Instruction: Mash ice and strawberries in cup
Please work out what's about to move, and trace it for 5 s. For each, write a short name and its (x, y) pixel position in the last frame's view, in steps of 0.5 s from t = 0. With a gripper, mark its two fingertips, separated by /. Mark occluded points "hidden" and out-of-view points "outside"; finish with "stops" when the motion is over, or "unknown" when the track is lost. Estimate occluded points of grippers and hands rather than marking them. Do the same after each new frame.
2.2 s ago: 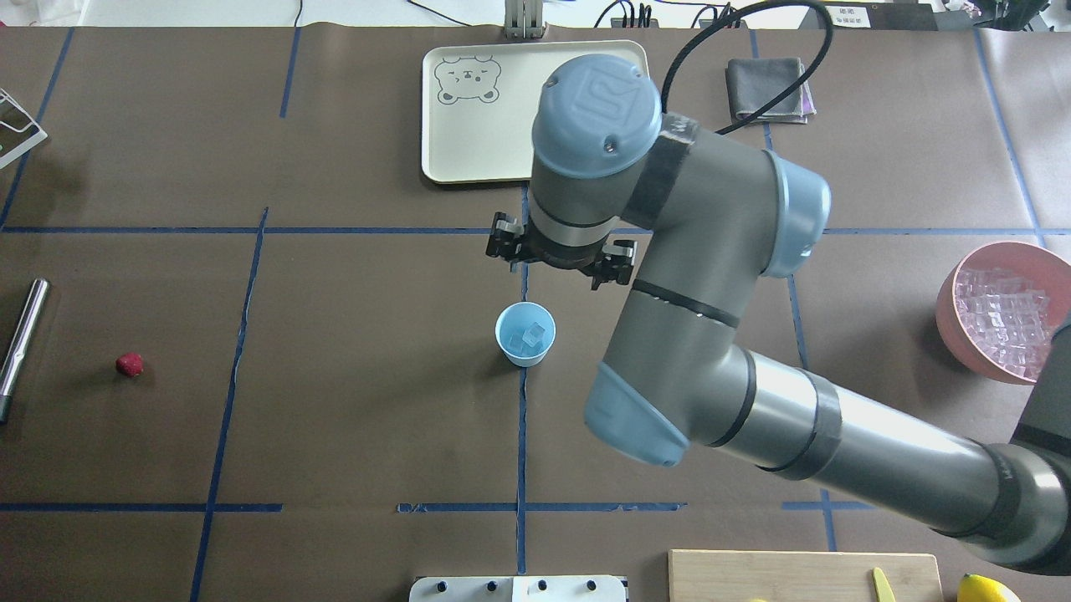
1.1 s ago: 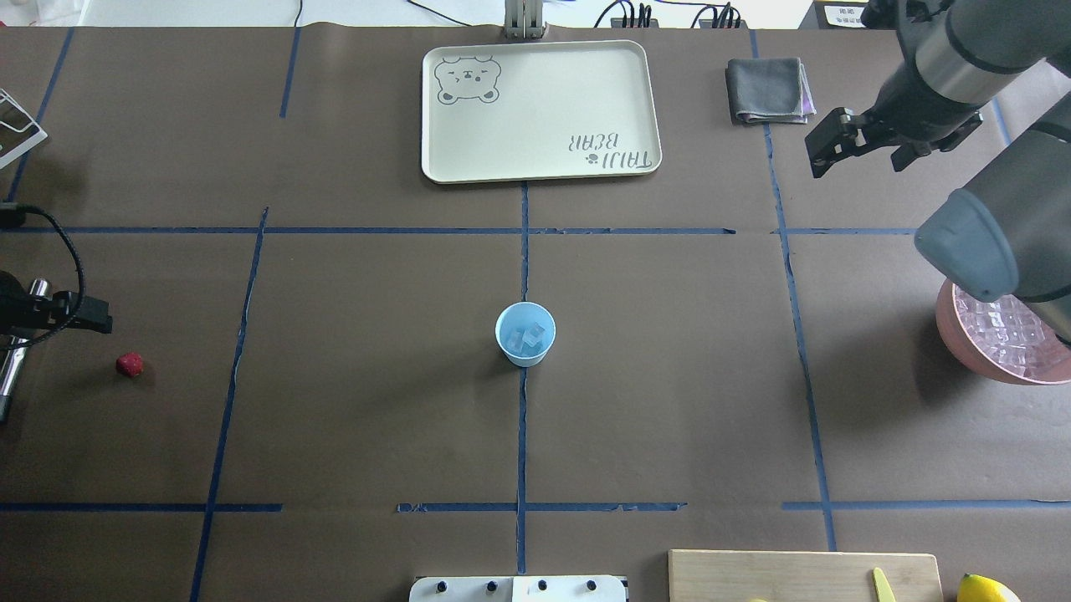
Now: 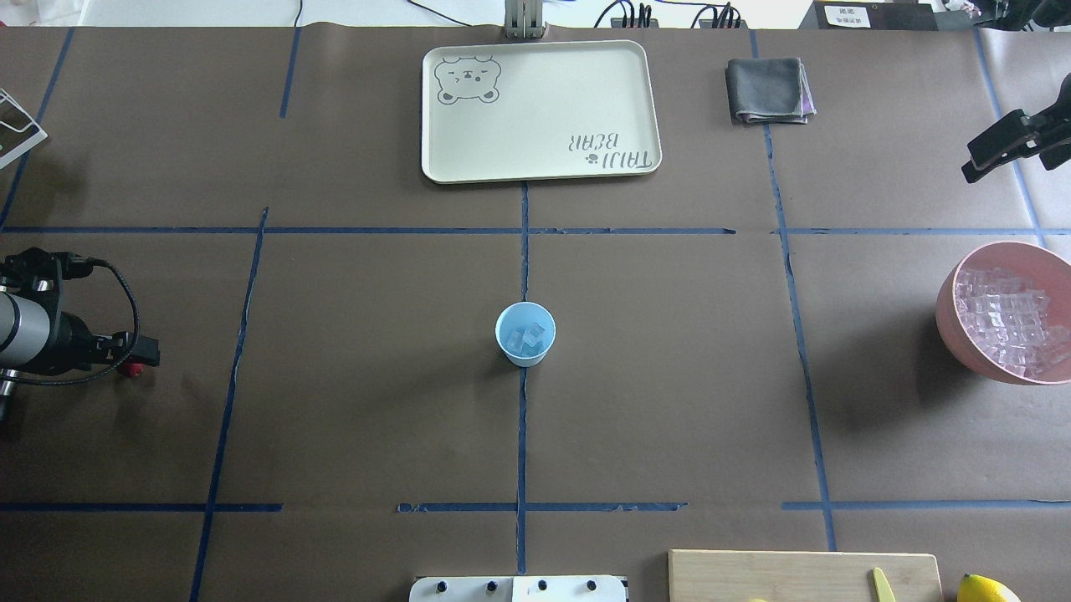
red strawberry: (131, 365) hidden hidden hidden hidden (272, 295) (410, 279) (505, 295) (529, 331) (528, 337) (516, 345)
robot's left gripper: (97, 363)/(160, 360) (100, 369)/(159, 366) (114, 368)/(156, 366) (124, 361)/(145, 360) (139, 339)/(161, 337) (259, 289)/(284, 286) (406, 285)/(430, 279) (503, 303)/(526, 297) (522, 342)/(544, 337) (516, 342)/(539, 337) (513, 338)/(536, 333)
robot's right gripper: (968, 176)/(1039, 165) (972, 174)/(1044, 162) (973, 173)/(1044, 162) (974, 173)/(1045, 162) (1012, 187)/outside outside outside outside stops

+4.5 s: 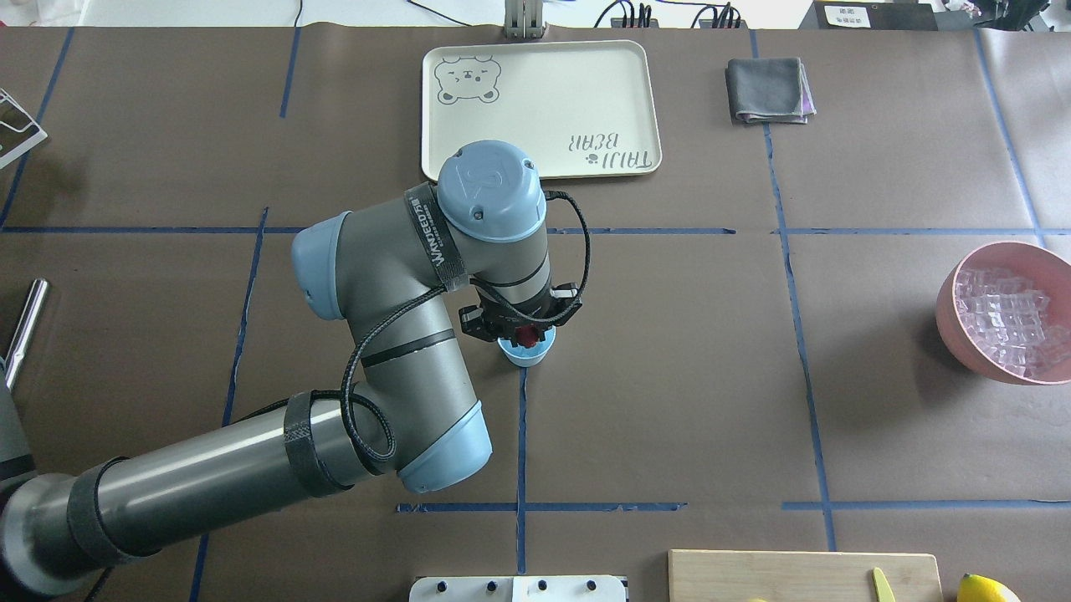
robot's left gripper: (517, 343)/(540, 338) (513, 338)/(535, 334) (496, 335)/(555, 324) (440, 303)/(508, 293) (265, 283)/(337, 287) (67, 255)/(140, 271) outside/(27, 280) outside/(26, 286) outside/(47, 294) (18, 314)/(76, 313) (12, 321)/(70, 320)

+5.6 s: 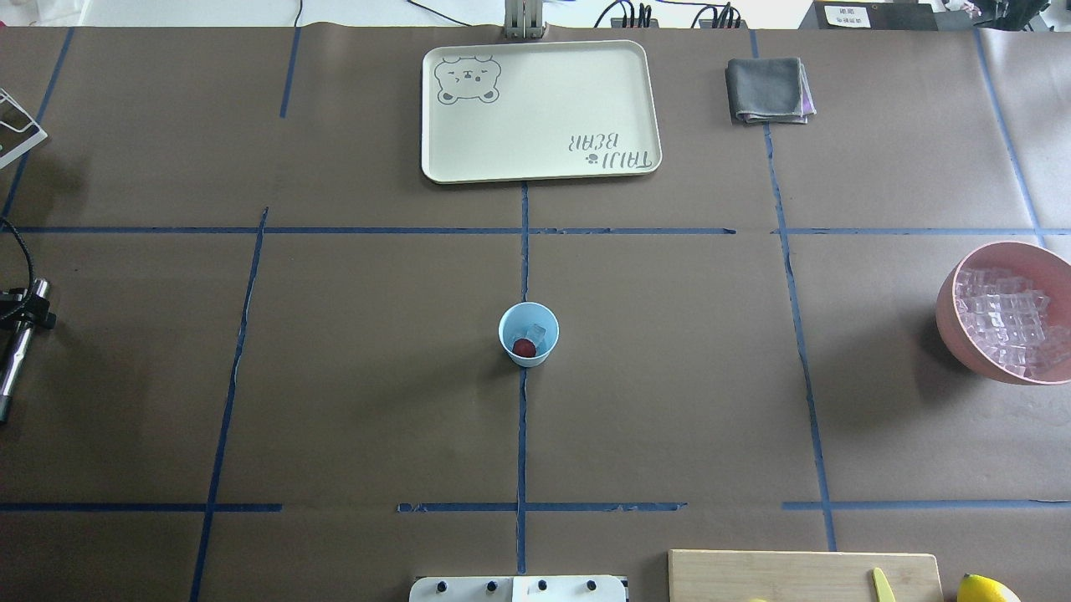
steel muddler with black tip: (18, 351) (26, 341) (76, 290) (168, 242) (279, 217) (377, 199) (417, 212) (435, 237) (461, 252) (492, 250) (506, 254)
robot's left gripper: (16, 324)/(59, 323) (32, 319)/(50, 319) (83, 269)/(100, 270) (176, 194)/(194, 198) (288, 190)/(306, 199) (385, 155)/(403, 163) (421, 179)/(438, 187) (421, 202)/(441, 214) (457, 219)/(477, 230) (486, 218)/(506, 229) (503, 224)/(523, 235)

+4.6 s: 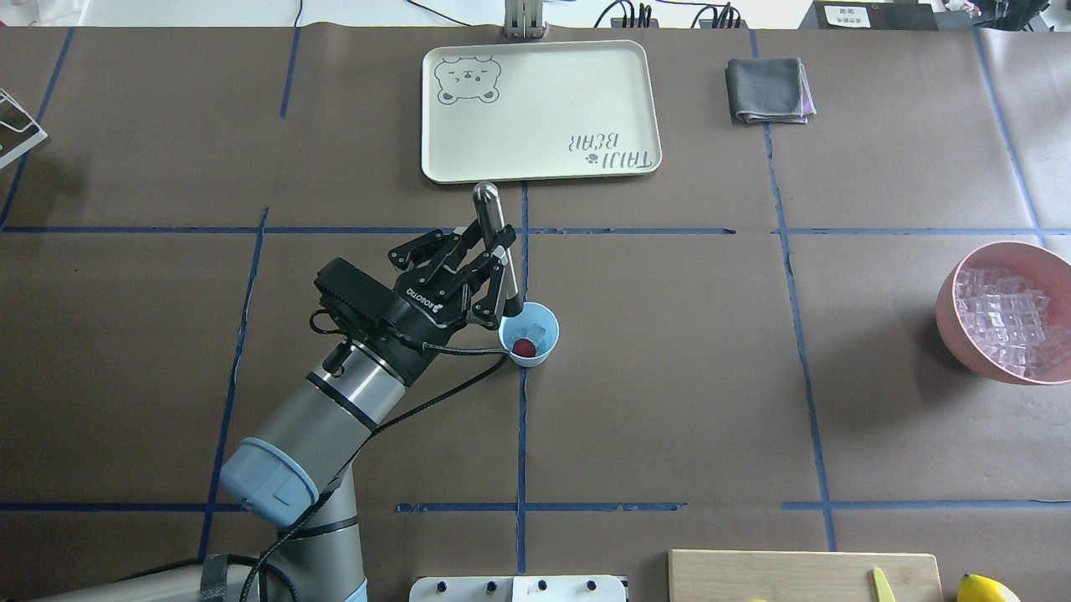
steel muddler with black tip: (499, 249) (508, 255) (516, 268) (525, 277) (525, 288) (524, 293) (526, 291) (531, 258) (493, 188) (409, 147) (304, 187)
robot's left gripper: (493, 219)/(513, 230) (504, 226)/(523, 237) (512, 238)/(531, 248) (525, 241)/(544, 252) (525, 253)/(544, 263) (523, 259)/(542, 269) (525, 259)/(544, 270) (531, 229)/(551, 241) (496, 144)/(515, 155) (404, 110)/(420, 114) (304, 157)/(319, 154)

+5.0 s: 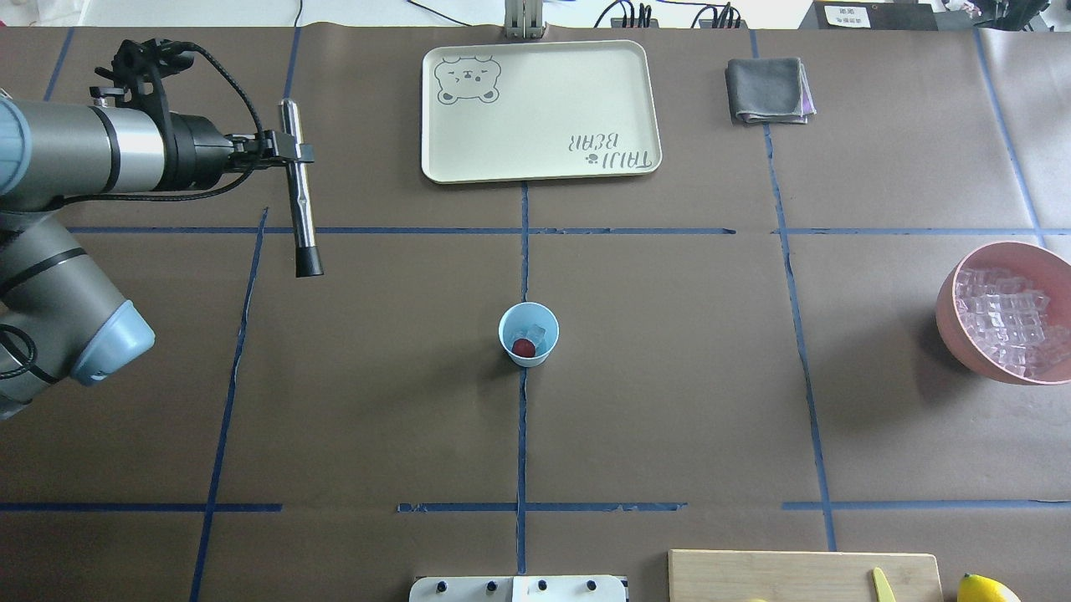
steel muddler with black tip: (300, 189) (198, 222) (91, 274) (5, 320) (0, 331) stops
robot's left gripper: (300, 160)/(315, 156) (204, 198)/(220, 192) (99, 246)/(117, 244) (10, 295)/(30, 297) outside/(14, 304) outside/(15, 305) outside/(32, 303) outside/(3, 303) outside outside outside

